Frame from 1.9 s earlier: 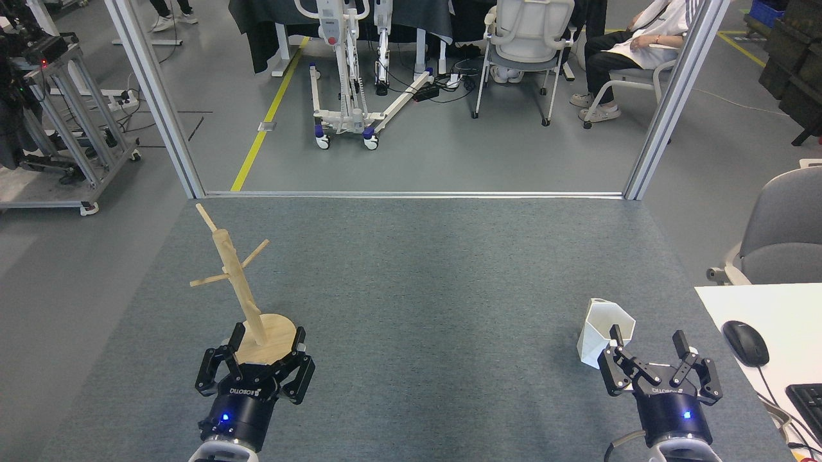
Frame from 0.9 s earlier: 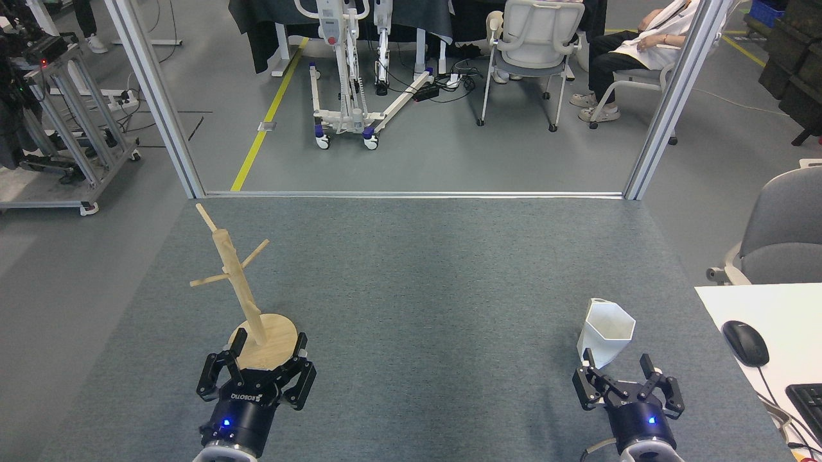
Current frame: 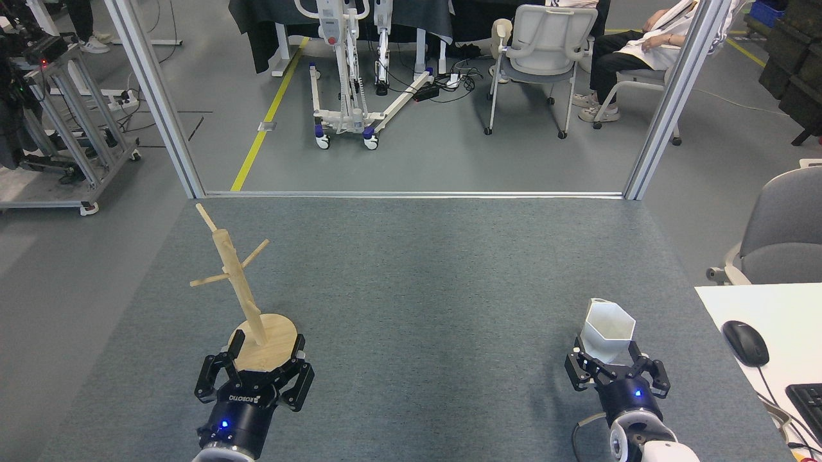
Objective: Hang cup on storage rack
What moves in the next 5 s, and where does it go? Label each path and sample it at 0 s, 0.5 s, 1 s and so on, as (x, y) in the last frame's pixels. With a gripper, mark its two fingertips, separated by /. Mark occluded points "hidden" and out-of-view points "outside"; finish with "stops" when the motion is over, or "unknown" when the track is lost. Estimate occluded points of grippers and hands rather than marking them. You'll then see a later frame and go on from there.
white hexagonal cup: (605, 334) (605, 334) (604, 331) (605, 331) (606, 329) (608, 289) (520, 262) (420, 245) (367, 253) (363, 262) (375, 262)
robot's left gripper: (245, 330)/(300, 335) (246, 331)/(301, 335) (247, 331)/(301, 335) (246, 331)/(301, 335) (246, 334)/(301, 338) (246, 335)/(301, 339) (249, 335)/(304, 339) (278, 337)/(330, 345) (314, 329)/(367, 335) (340, 323)/(397, 337) (343, 311)/(400, 325)
robot's right gripper: (632, 345)/(582, 342) (630, 334)/(581, 330) (632, 322)/(583, 318) (635, 317)/(586, 315) (615, 313)/(606, 312) (615, 271)/(615, 271) (532, 238)/(532, 238) (412, 227)/(412, 227) (369, 236)/(369, 236) (367, 246)/(367, 246) (374, 249)/(374, 249)

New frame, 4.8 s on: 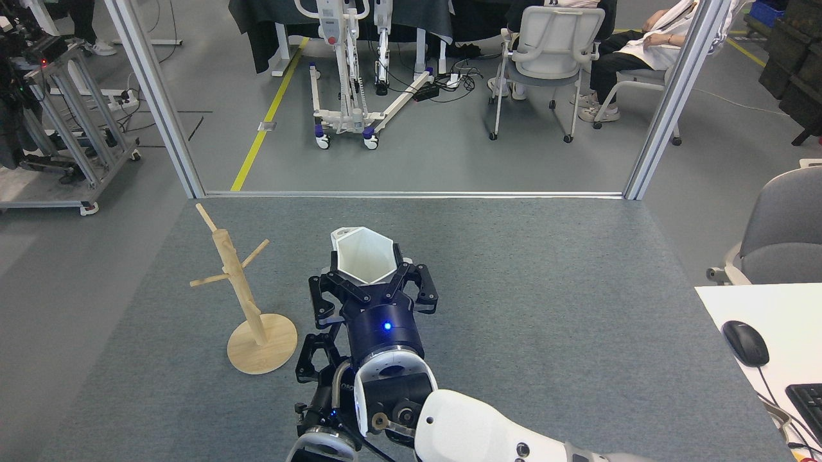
white hexagonal cup: (365, 263) (389, 259) (431, 248) (450, 239) (441, 237) (438, 240) (432, 242) (430, 244) (431, 245) (428, 246) (422, 244)
robot's left gripper: (345, 313)/(402, 328) (343, 308)/(399, 321) (347, 304)/(402, 318) (356, 307)/(410, 322) (386, 292)/(437, 309) (390, 272)/(441, 289) (408, 260)/(457, 279) (416, 249)/(447, 259) (425, 253)/(440, 258) (433, 255)/(443, 259) (433, 255)/(443, 258)
robot's right gripper: (368, 249)/(368, 249) (396, 243)/(396, 243) (437, 232)/(437, 232) (455, 225)/(455, 225) (444, 223)/(444, 223) (441, 226)/(441, 226) (434, 230)/(434, 230) (433, 232)/(433, 232) (436, 233)/(431, 233) (458, 242)/(401, 236) (450, 237)/(392, 232)

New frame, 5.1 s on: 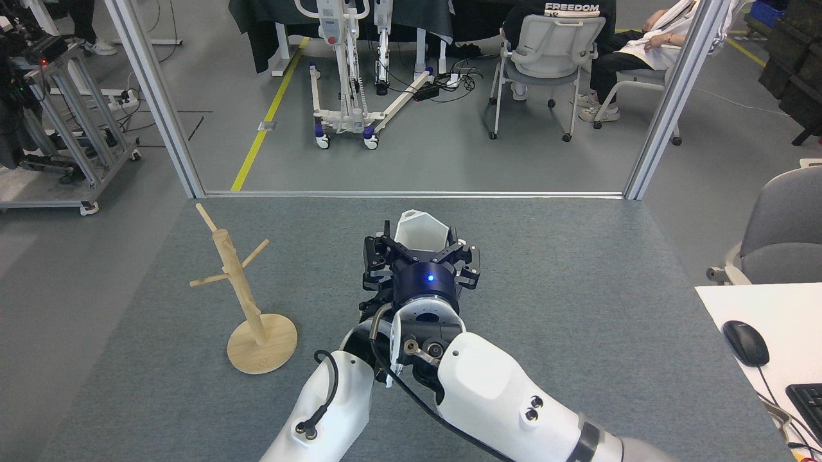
white hexagonal cup: (421, 243) (430, 258) (429, 285) (339, 320) (247, 330) (194, 326) (189, 316) (201, 305) (222, 301) (243, 297) (244, 302)
robot's left gripper: (432, 255)/(442, 259) (435, 263)/(445, 268) (422, 287)/(431, 294) (312, 325)/(323, 331) (229, 325)/(244, 331) (172, 320)/(187, 326) (173, 308)/(189, 315) (187, 299)/(202, 306) (206, 298)/(226, 308) (213, 283)/(262, 309) (216, 287)/(264, 314)
robot's right gripper: (447, 230)/(388, 225) (525, 150)/(466, 143) (661, 268)/(607, 260) (675, 348)/(621, 339) (657, 347)/(603, 340) (647, 334)/(593, 329) stops

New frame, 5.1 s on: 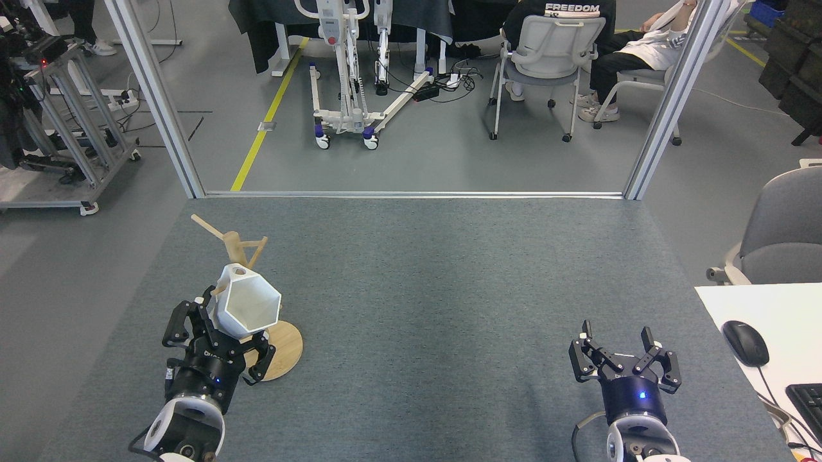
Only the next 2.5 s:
white hexagonal cup: (244, 303) (242, 318) (231, 319) stops
robot's left gripper: (215, 291)/(263, 317) (216, 311)/(262, 337) (189, 350)/(238, 371) (127, 321)/(197, 323) (254, 276)/(312, 293) (374, 289)/(425, 307)
robot's right gripper: (646, 331)/(591, 325) (645, 331)/(591, 325) (645, 324)/(590, 318) (663, 299)/(605, 291) (678, 305)/(619, 300) (695, 315)/(634, 306)

